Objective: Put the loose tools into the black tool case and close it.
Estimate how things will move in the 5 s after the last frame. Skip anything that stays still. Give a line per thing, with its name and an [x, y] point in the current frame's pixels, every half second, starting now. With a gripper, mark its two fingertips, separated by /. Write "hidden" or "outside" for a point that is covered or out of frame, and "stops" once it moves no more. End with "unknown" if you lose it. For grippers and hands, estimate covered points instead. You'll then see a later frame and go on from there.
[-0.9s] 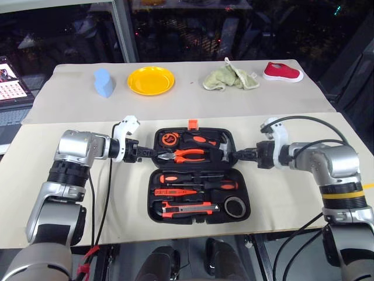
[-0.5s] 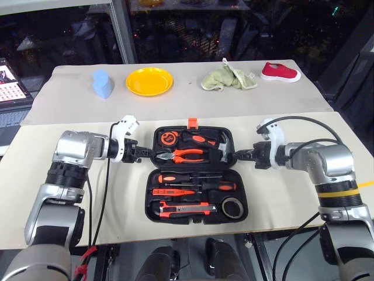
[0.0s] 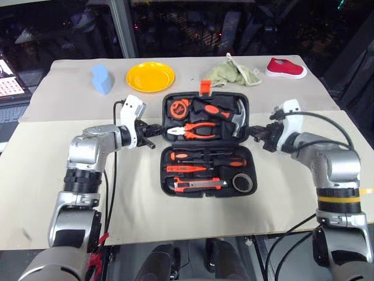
black tool case: [207, 145] [209, 148] [205, 163] [204, 179] [206, 179] [214, 174] [212, 174] [214, 174] [207, 172] stops
left gripper: [166, 128]/[165, 131] [165, 130]/[167, 133] [145, 148]/[153, 155] [127, 146]/[141, 162] [174, 141]/[174, 144] [175, 173]/[174, 176] [206, 165]/[205, 167] [220, 163]/[218, 166] [218, 161]/[216, 163] [223, 163]/[221, 165] [221, 162]/[219, 164]
right gripper: [245, 129]/[245, 132] [250, 139]/[249, 142] [255, 158]/[247, 164] [273, 219]/[267, 249] [233, 222]/[233, 225] [245, 181]/[244, 183] [250, 196]/[250, 198] [238, 194]/[238, 196] [237, 183]/[237, 186] [236, 183]/[236, 185] [247, 192]/[247, 194]

